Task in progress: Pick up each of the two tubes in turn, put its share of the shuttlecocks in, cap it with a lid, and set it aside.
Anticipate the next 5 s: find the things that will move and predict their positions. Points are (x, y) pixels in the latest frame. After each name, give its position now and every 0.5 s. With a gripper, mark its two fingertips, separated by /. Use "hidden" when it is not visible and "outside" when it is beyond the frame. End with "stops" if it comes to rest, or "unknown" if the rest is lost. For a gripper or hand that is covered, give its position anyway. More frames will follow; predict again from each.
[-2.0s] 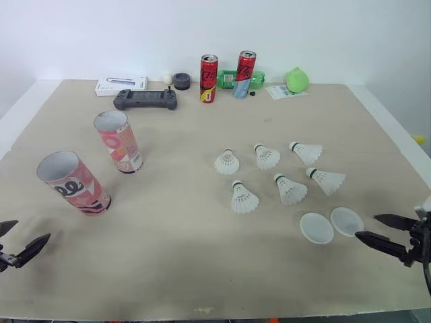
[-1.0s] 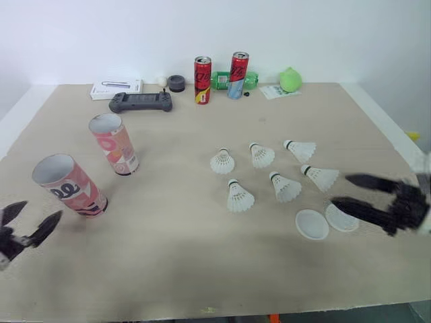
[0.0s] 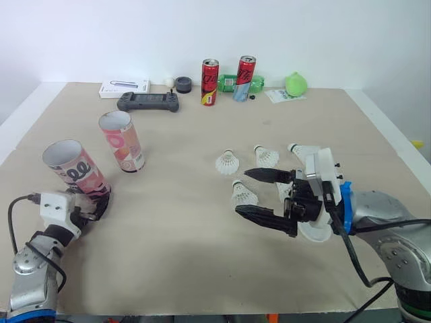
pink tube with dark lettering: (77, 173) (75, 170) (75, 169) (75, 170) (113, 186) (123, 182) (134, 182) (150, 182) (157, 180) stops
white shuttlecock: (244, 196) (244, 196) (244, 196) (241, 196) (246, 198) (251, 193) (228, 189) (182, 179) (171, 178) (160, 177) (160, 177)
left gripper: (73, 188)/(110, 190) (73, 180)/(109, 182) (74, 179)/(108, 181) (67, 182)/(101, 184) (94, 164)/(91, 196) (104, 161)/(101, 192) (114, 166)/(114, 193) (129, 169)/(131, 193) (136, 170)/(139, 192) (139, 167)/(143, 190) (139, 167)/(143, 190)
right gripper: (235, 209)/(244, 173) (228, 205)/(238, 170) (225, 204)/(236, 170) (226, 209)/(238, 176) (226, 221)/(249, 206) (230, 200)/(251, 198) (220, 197)/(229, 195) (180, 190)/(186, 186) (180, 194)/(197, 170) (203, 171)/(223, 166) (220, 164)/(227, 160)

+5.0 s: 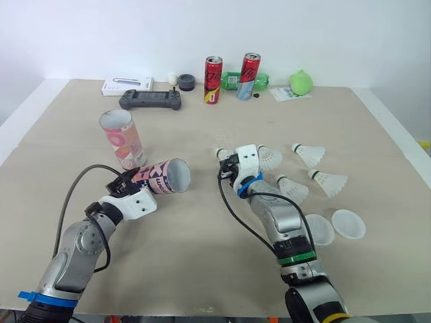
pink tube with dark lettering: (159, 177) (160, 173) (165, 172) (169, 169) (178, 170) (179, 169) (181, 168) (187, 166) (190, 164) (194, 163) (205, 162)
white shuttlecock: (160, 177) (160, 173) (163, 172) (165, 170) (173, 171) (174, 170) (176, 169) (181, 168) (183, 167) (186, 166) (197, 166)
white shuttlecock: (230, 157) (220, 151) (182, 169) (178, 168) (185, 168) (186, 167) (187, 166) (190, 165) (192, 164) (195, 163) (205, 162)
white shuttlecock: (292, 189) hidden (294, 189) (294, 189) (294, 189) (257, 176) (220, 162) (199, 163) hidden (204, 161) (215, 160)
left gripper: (139, 167)/(143, 190) (139, 165)/(144, 187) (143, 164)/(150, 186) (150, 161)/(155, 182) (159, 161)/(164, 183) (161, 160)/(165, 182) (162, 159)/(167, 182) (167, 158)/(172, 180) (171, 156)/(177, 179) (174, 155)/(181, 178) (188, 155)/(195, 178)
right gripper: (220, 164)/(227, 160) (215, 161)/(222, 158) (184, 180)/(193, 163) (262, 205)/(294, 195) (265, 194)/(290, 192) (240, 183)/(256, 180) (215, 172)/(222, 168) (202, 173)/(209, 150) (200, 168)/(204, 157) (205, 159)/(207, 154) (215, 161)/(215, 157)

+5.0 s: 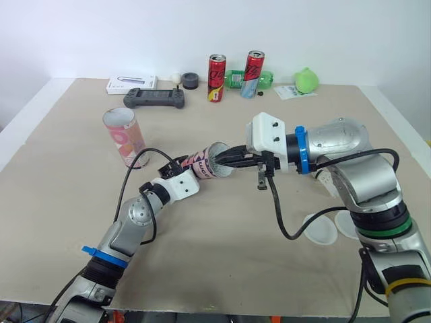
pink tube with dark lettering: (205, 162) (217, 162) (218, 165) (220, 174) (223, 175) (227, 175) (229, 174) stops
white shuttlecock: (197, 166) (210, 167) (214, 173) (220, 184) (222, 186) (226, 186) stops
white shuttlecock: (205, 162) (218, 161) (219, 165) (220, 174) (223, 175) (227, 175) (229, 174) stops
white shuttlecock: (215, 160) (225, 158) (223, 158) (220, 161) (223, 163) (228, 162) hidden hidden hidden hidden hidden
round white plastic lid: (320, 229) (319, 228) (321, 230) (320, 227) (300, 206) (252, 160) (232, 148) (233, 153) (237, 154) (237, 154) (233, 154)
left gripper: (188, 155)/(195, 178) (199, 159)/(213, 181) (204, 167)/(223, 186) (208, 181)/(234, 194) (209, 183)/(235, 196) (212, 183)/(237, 195) stops
right gripper: (215, 161)/(215, 157) (226, 170)/(227, 133) (258, 179)/(260, 148) (306, 211)/(306, 190) (292, 195)/(291, 189) (246, 147)/(245, 140) (226, 135)/(225, 130) (226, 142)/(225, 137) (228, 144)/(226, 140) (227, 145)/(225, 141) (223, 144)/(222, 140)

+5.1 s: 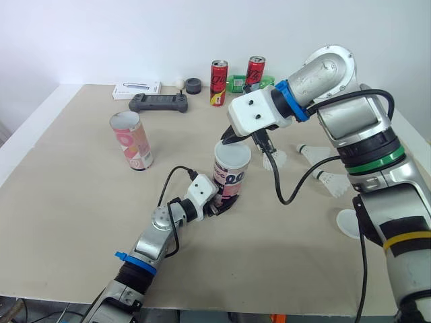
right gripper: (222, 143)/(221, 139) (223, 144)/(221, 140) (222, 146)/(220, 141) (220, 149)/(218, 144) (216, 150)/(213, 143) (218, 149)/(203, 114) (225, 131)/(222, 123) (228, 148)/(226, 144) (223, 156)/(221, 152) (215, 161)/(213, 157) (211, 161)/(209, 157)

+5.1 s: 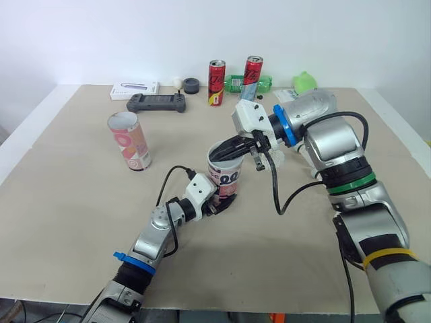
left gripper: (211, 182)/(236, 194) (210, 182)/(235, 194) (209, 183)/(234, 195) (208, 184)/(233, 196) (211, 183)/(236, 196) (214, 182)/(239, 195) (215, 182)/(239, 194) (215, 182)/(240, 194) (216, 182)/(241, 194) (199, 184)/(219, 201) (176, 187)/(191, 209)
right gripper: (211, 161)/(209, 157) (209, 162)/(207, 158) (207, 164)/(206, 159) (207, 164)/(206, 159) (217, 154)/(216, 149) (223, 146)/(222, 140) (224, 148)/(223, 141) (227, 152)/(225, 146) (228, 147)/(227, 141) (227, 165)/(233, 150) (223, 207)/(236, 186)

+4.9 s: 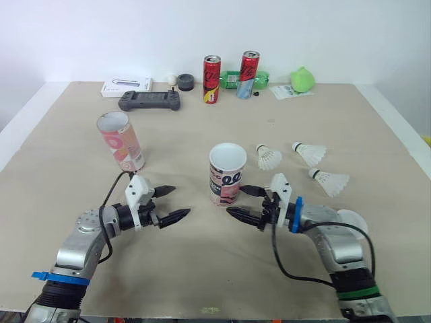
pink tube with dark lettering: (227, 174) (215, 165) (229, 159) (344, 162) (421, 177) (430, 199) (428, 203) (428, 205) stops
pink tube with pastel circles: (121, 142) (119, 142) (119, 141) (125, 140) (129, 139) (129, 140) (129, 140) (130, 138) stops
white shuttlecock: (226, 185) (214, 176) (228, 169) (338, 170) (411, 185) (421, 206) (420, 208) (420, 210) stops
white shuttlecock: (227, 174) (215, 165) (229, 159) (344, 162) (420, 177) (430, 199) (428, 203) (428, 205) stops
round white plastic lid: (228, 156) (216, 147) (206, 140) hidden hidden hidden hidden hidden hidden hidden hidden
left gripper: (176, 188)/(191, 210) (175, 185)/(190, 207) (185, 180)/(201, 203) (238, 168)/(256, 196) (275, 166)/(293, 196) (263, 173)/(280, 202) (219, 169)/(238, 191) (177, 161)/(201, 173) (134, 152)/(163, 156) (124, 149)/(152, 150) (122, 147)/(148, 148)
right gripper: (226, 209)/(239, 188) (210, 196)/(226, 178) (218, 184)/(237, 171) (320, 178)/(345, 170) (390, 186)/(417, 183) (400, 209)/(430, 209) (366, 211)/(398, 208) (289, 199)/(315, 186) (213, 187)/(233, 163) (207, 179)/(228, 156) (216, 173)/(239, 154)

